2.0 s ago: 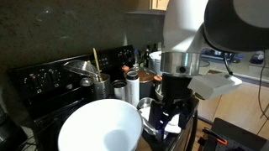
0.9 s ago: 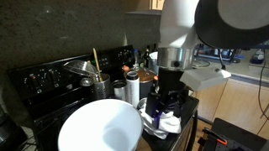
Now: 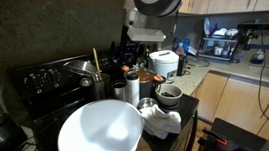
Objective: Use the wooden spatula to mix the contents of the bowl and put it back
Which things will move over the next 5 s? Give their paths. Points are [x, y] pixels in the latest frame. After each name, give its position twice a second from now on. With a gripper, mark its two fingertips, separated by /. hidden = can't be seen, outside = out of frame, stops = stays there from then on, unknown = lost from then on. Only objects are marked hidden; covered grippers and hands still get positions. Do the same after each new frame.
wooden spatula: [99, 70] [99, 70] [99, 70] [99, 70] [99, 70] [99, 70] [99, 69] [96, 61] [99, 50] [116, 43] [138, 45]
gripper: [134, 65]/[117, 67] [119, 56]/[103, 57] [112, 60]/[97, 61] [107, 63]/[93, 63] [107, 63]/[93, 64] [102, 63]/[95, 64] [98, 62]/[96, 62] [92, 55]/[90, 55] [95, 38]/[93, 38] [113, 24]/[111, 24] [136, 28]/[134, 29]

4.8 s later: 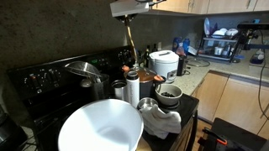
wooden spatula: [131, 39] [147, 53] [157, 64] [164, 74] [170, 70] [173, 69] [173, 70] [172, 70] [172, 71] [173, 75] [173, 80]
gripper: [128, 24]/[126, 24] [146, 37]/[144, 38] [160, 48]/[158, 49] [164, 55]/[162, 55] [171, 52]/[169, 53] [174, 53]/[171, 53] [174, 53]/[172, 53] [174, 53]/[172, 53] [173, 54]/[171, 54] [175, 56]/[174, 56] [177, 64]/[175, 64]

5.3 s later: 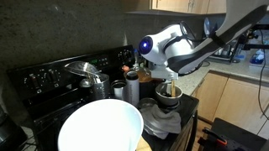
wooden spatula: [173, 83] [170, 83] [167, 81] [166, 82] [166, 83] [166, 83] [165, 82] stops
gripper: [176, 66]/[174, 66] [175, 66]/[173, 66] [172, 62]/[170, 62] [169, 61]/[167, 61] [167, 65]/[165, 66] [169, 67]/[167, 67] [170, 61]/[168, 61] [169, 59]/[167, 59] [165, 65]/[164, 65] [166, 69]/[164, 69] [167, 62]/[165, 62]

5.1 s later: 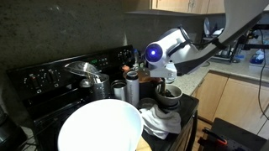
wooden spatula: [163, 82] [169, 82] [165, 69] [161, 54] [144, 51] [125, 51] [106, 51] [103, 62] [101, 68] [98, 69] [97, 69]
gripper: [167, 61]/[165, 61] [168, 63]/[166, 63] [167, 60]/[165, 61] [162, 36]/[160, 36] [146, 11]/[144, 11] [121, 16]/[119, 16] [109, 33]/[107, 32] [106, 41]/[104, 41] [103, 47]/[101, 46] [104, 49]/[96, 48] [112, 41]/[97, 39]

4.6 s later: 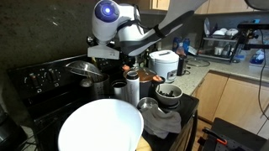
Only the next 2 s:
gripper: [105, 48]/[95, 47] [115, 38]/[100, 36] [134, 29]/[119, 30] [157, 34]/[143, 38] [174, 45]/[160, 51]

